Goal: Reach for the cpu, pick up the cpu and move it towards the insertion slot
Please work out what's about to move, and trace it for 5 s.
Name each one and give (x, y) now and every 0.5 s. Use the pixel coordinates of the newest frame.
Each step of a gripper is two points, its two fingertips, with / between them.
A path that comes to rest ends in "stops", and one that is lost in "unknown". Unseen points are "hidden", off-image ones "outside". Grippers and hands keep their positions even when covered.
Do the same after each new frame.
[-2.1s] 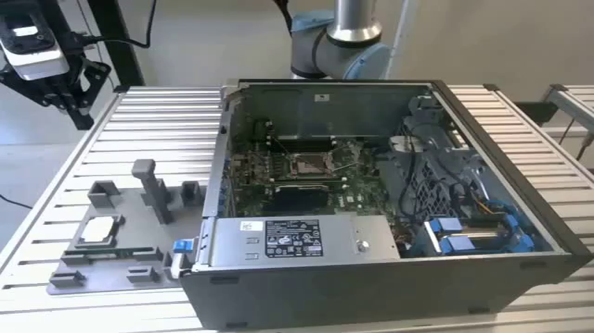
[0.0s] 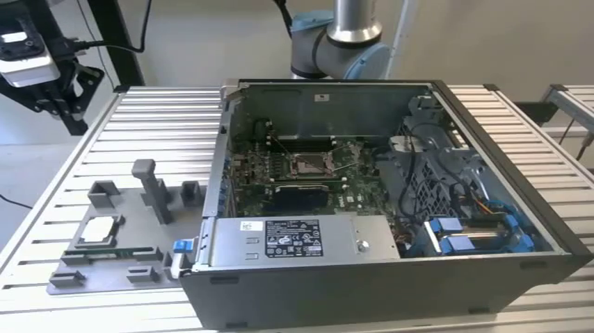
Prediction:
gripper: (77, 127)/(77, 127) (70, 132)/(70, 132) (62, 138)/(62, 138) (56, 141)/(56, 141) (56, 142)/(56, 142) (56, 142)/(56, 142) (55, 142)/(55, 142) (56, 145)/(56, 145) (56, 149)/(56, 149) (58, 153)/(58, 153) (59, 157)/(59, 157)

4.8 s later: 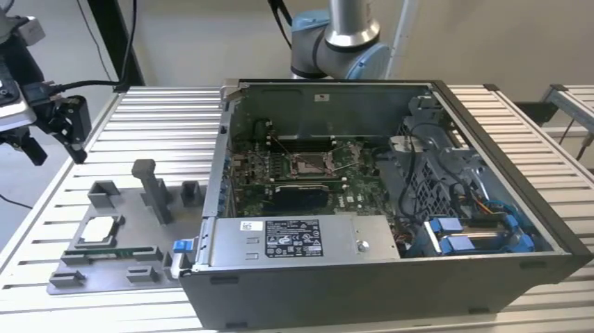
gripper: (59, 156)/(59, 156) (60, 159)/(60, 159) (90, 158)/(25, 159) (93, 163)/(28, 163) (94, 166)/(30, 167) (96, 170)/(32, 171) (98, 174)/(35, 175) (100, 178)/(38, 179) (102, 182)/(41, 183) (105, 185)/(45, 186) (107, 189)/(48, 190)

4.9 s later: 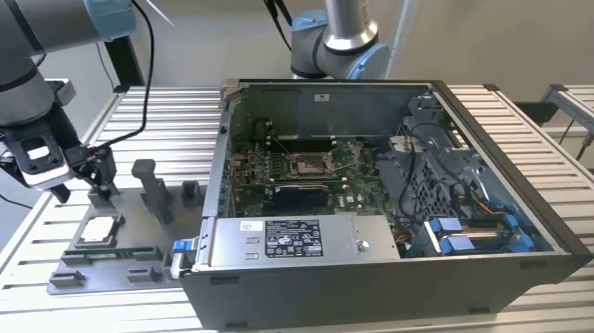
gripper: (107, 188)/(48, 190) (109, 192)/(51, 193) (111, 195)/(54, 197) (112, 200)/(56, 201) (113, 206)/(57, 207) (114, 211)/(58, 212) (115, 215)/(59, 217) (116, 217)/(60, 218) stops

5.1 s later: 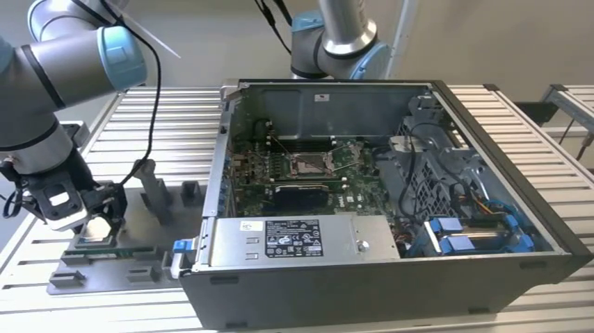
silver square CPU: (97, 229) (97, 229) (97, 229) (97, 229) (97, 229) (97, 229) (97, 227) (95, 225) (93, 222) (91, 220) (90, 218)
gripper: (116, 220)/(61, 222) (116, 220)/(61, 222) (116, 220)/(61, 222) (109, 221)/(70, 223) (92, 225)/(92, 225) (92, 225)/(92, 225) (91, 223)/(91, 223) (90, 222)/(90, 222) (89, 220)/(89, 220) (87, 218)/(87, 218) (86, 216)/(86, 216)

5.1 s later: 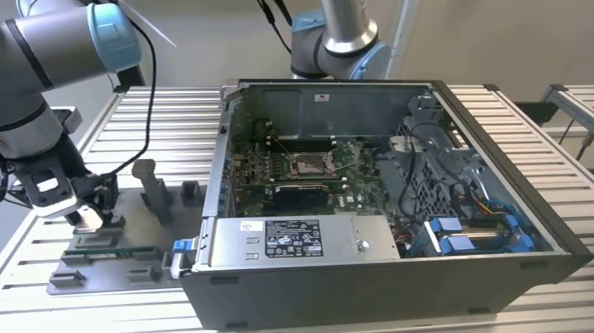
silver square CPU: (90, 218) (89, 217) (87, 216) (86, 215) (85, 212) (83, 210) (81, 207) (78, 204) (75, 201) (72, 197) (70, 193)
gripper: (86, 216)/(86, 216) (85, 215)/(85, 215) (85, 214)/(85, 214) (84, 212)/(84, 212) (82, 210)/(82, 210) (80, 208)/(80, 208) (79, 205)/(79, 205) (77, 202)/(77, 202) (74, 198)/(74, 198) (72, 194)/(72, 194) (70, 191)/(70, 191)

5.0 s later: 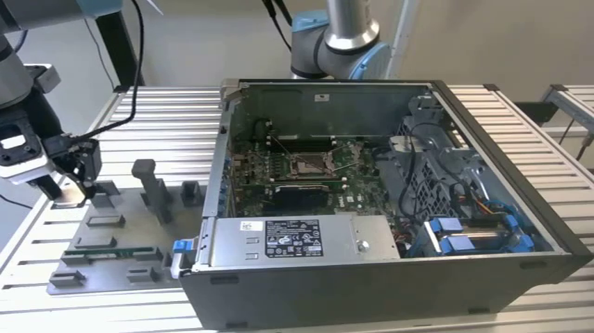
silver square CPU: (70, 193) (67, 192) (65, 189) (62, 186) (59, 182) (55, 177) (51, 173) (50, 171) (48, 169) (46, 166) (44, 164)
gripper: (70, 191)/(70, 191) (68, 188)/(68, 188) (66, 185)/(66, 185) (64, 182)/(64, 182) (61, 178)/(61, 178) (57, 173)/(57, 173) (55, 169)/(55, 169) (54, 167)/(54, 167) (52, 165)/(52, 165) stops

